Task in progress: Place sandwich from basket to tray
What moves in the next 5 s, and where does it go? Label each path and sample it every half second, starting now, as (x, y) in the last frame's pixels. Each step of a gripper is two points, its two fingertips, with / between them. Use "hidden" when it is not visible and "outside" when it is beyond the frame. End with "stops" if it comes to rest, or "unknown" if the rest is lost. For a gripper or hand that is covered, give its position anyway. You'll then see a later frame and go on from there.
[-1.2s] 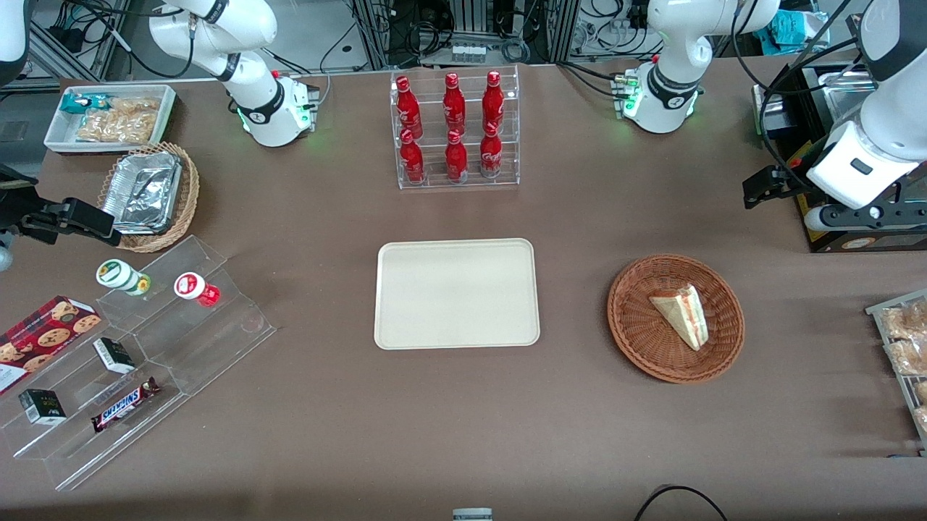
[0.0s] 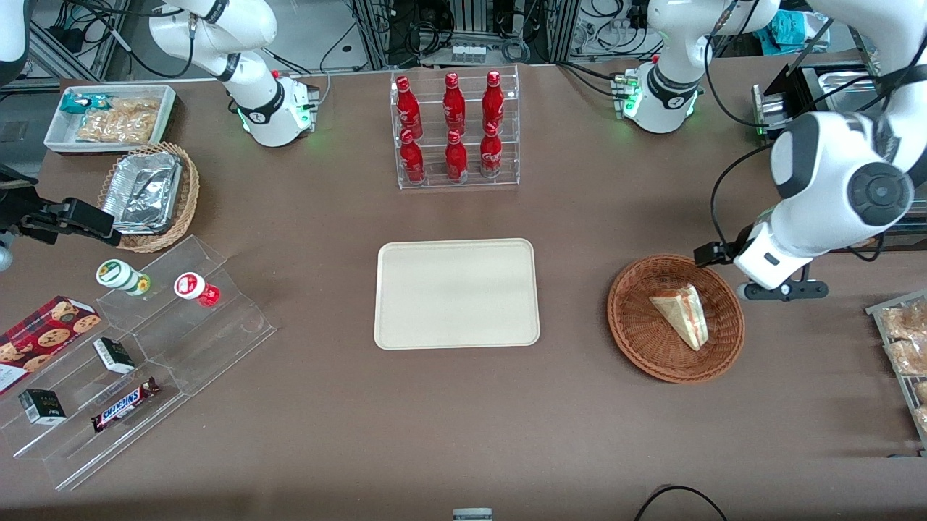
wrapped triangular sandwich: (682, 314) (682, 314) (682, 314) (685, 316) (676, 318) (607, 313) (545, 308) (511, 302) (476, 295) (455, 291) (455, 291)
right gripper: (736, 298)/(782, 298) (719, 313)/(757, 300) (702, 318)/(734, 300) (696, 320)/(720, 304) (681, 322)/(698, 310) (604, 319)/(624, 313) (535, 316)/(558, 314) (501, 310)/(523, 307) (467, 303)/(488, 301) (443, 297)/(469, 293) (460, 292)/(496, 286)

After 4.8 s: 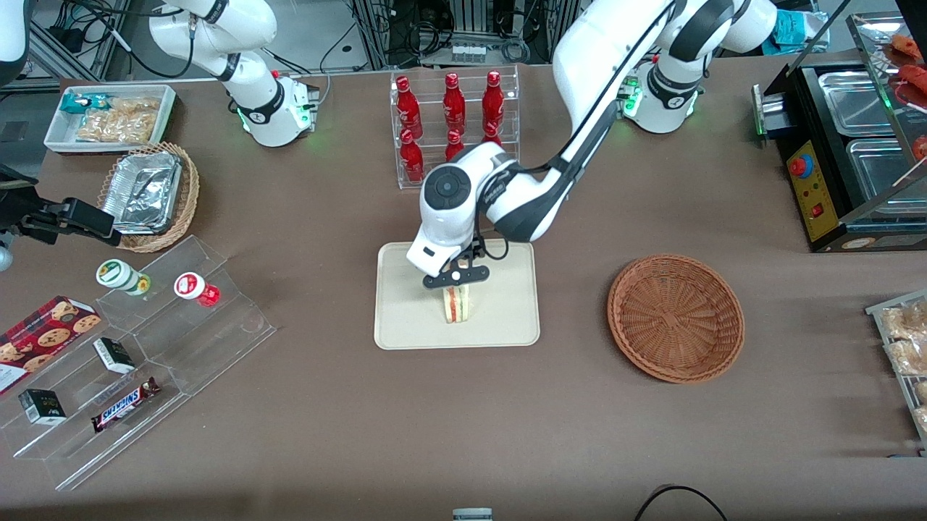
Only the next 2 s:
right gripper: (439, 292)/(474, 288) (495, 292)/(532, 282) (580, 279)/(621, 273) (666, 266)/(710, 264) (736, 255)/(782, 256)

